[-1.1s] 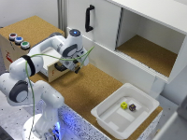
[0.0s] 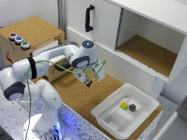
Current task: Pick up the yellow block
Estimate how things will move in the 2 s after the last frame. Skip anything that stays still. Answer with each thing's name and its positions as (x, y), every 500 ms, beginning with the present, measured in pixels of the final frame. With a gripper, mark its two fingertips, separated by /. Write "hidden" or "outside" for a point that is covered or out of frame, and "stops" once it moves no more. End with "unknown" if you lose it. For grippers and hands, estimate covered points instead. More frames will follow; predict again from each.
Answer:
gripper: (98, 77)/(91, 70) (108, 85)/(102, 77) (119, 96)/(112, 88) (125, 102)/(117, 95) (128, 105)/(120, 98)

